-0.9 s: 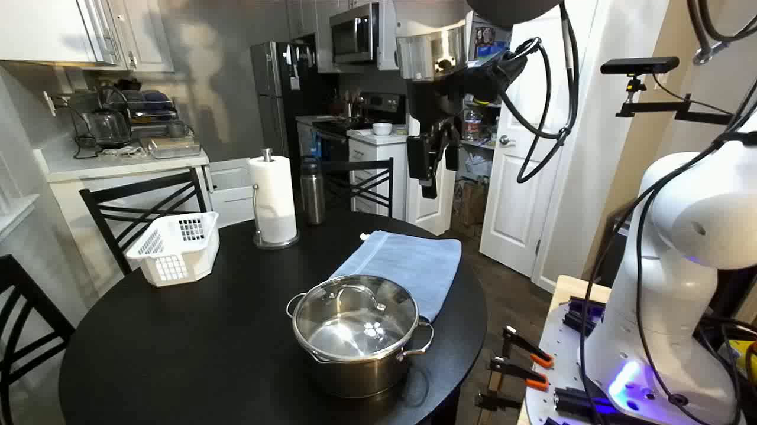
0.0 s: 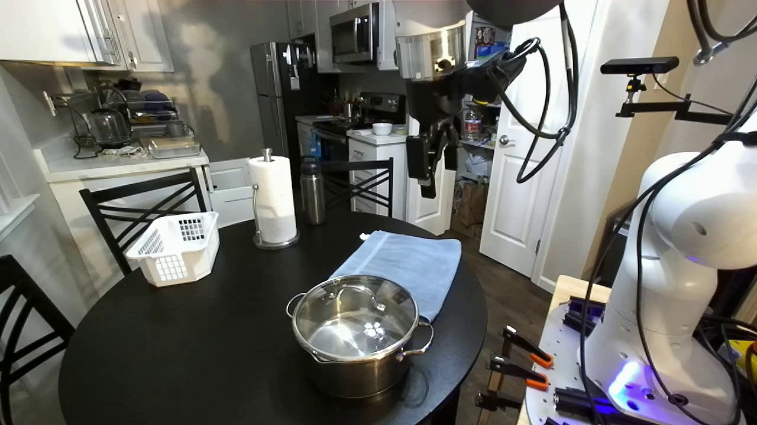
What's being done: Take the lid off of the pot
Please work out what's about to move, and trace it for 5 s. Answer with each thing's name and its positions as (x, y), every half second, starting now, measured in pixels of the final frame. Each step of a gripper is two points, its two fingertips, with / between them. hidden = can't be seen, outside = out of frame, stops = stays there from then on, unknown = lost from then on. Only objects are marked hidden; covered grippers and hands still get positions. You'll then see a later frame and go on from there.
glass pot lid: (355, 316) (355, 316) (355, 316) (355, 316) (355, 316) (355, 316) (355, 316) (355, 317) (355, 318) (366, 311) (397, 284)
gripper: (451, 169)/(430, 195) (401, 192)/(379, 214) (381, 229)/(365, 252) (382, 238)/(368, 261) (375, 250)/(363, 277) (371, 265)/(357, 293) (367, 275)/(350, 301) (360, 281)/(348, 298) (357, 290)/(353, 295) (360, 293)/(357, 298) (397, 254)/(394, 260)

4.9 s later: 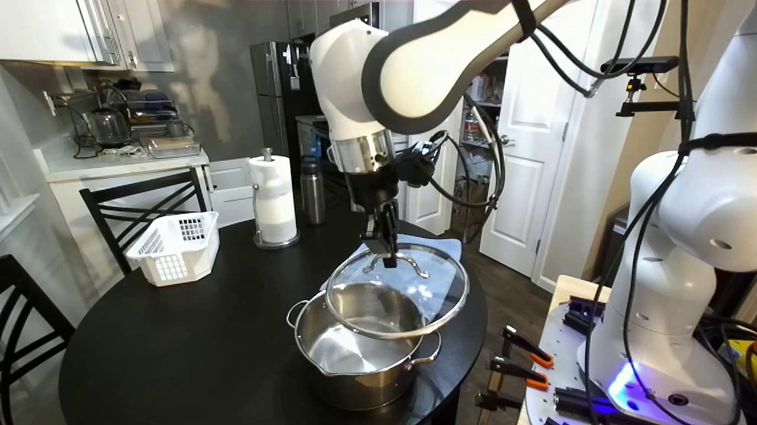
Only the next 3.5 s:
glass pot lid: (396, 289) (403, 250) (406, 233) (406, 247) (408, 251) (407, 254) (396, 264) (394, 274)
gripper: (393, 262)/(391, 267) (403, 223)/(400, 226) (409, 210)/(404, 212) (410, 229)/(406, 230) (412, 236)/(407, 236) (409, 238)/(405, 240) (397, 246)/(392, 248) (398, 238)/(386, 242)

